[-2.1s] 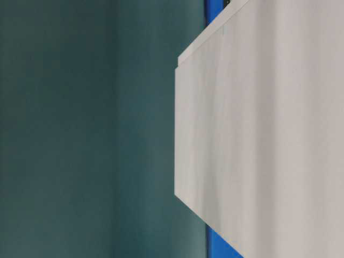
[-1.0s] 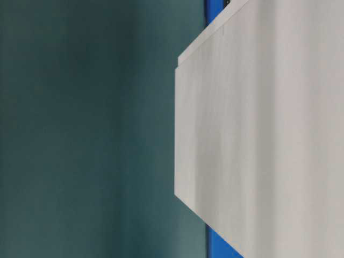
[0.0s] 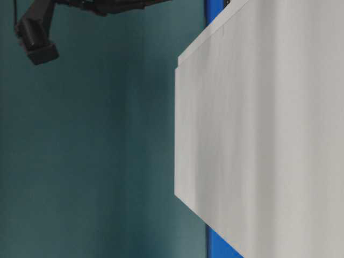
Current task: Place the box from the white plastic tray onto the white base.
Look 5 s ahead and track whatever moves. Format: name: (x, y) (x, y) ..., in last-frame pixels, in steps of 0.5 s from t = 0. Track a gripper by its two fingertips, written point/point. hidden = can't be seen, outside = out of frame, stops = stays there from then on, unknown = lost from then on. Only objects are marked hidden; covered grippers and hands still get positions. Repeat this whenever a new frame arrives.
small black box: (243, 1) (243, 1) (243, 1) (243, 1) hidden hidden hidden (131, 0) (115, 38) (129, 61) (149, 71)
black robot gripper: (174, 0)/(172, 0) (192, 1)/(190, 4) (209, 10)/(206, 13) (221, 9)/(218, 12) (241, 0)/(233, 15) (205, 0)/(199, 11) (170, 0)/(166, 7) (134, 0)/(133, 4) (118, 38)/(117, 44) (132, 64)/(130, 66) (153, 73)/(150, 75)

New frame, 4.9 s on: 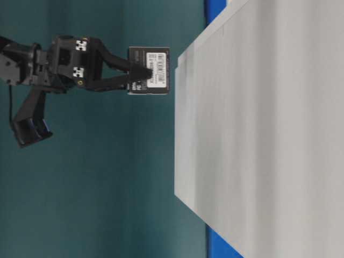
small black box: (148, 70) (152, 71) (166, 72) (174, 70) stops
black robot gripper: (153, 73)/(149, 75) (156, 74)/(153, 75) (170, 75)/(167, 76) (179, 73)/(175, 75) (181, 73)/(177, 75) (182, 74)/(178, 76) (181, 75)/(177, 77) (182, 77)/(175, 78) (175, 77)/(168, 78) (104, 64)/(100, 70) (84, 30)/(82, 38)

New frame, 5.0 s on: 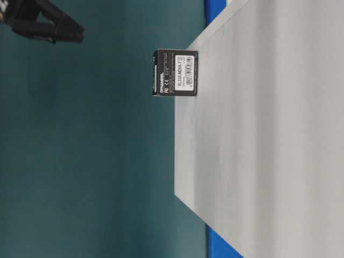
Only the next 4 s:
black robot gripper: (84, 31)/(82, 39) (75, 3)/(73, 7) outside outside outside outside outside outside outside

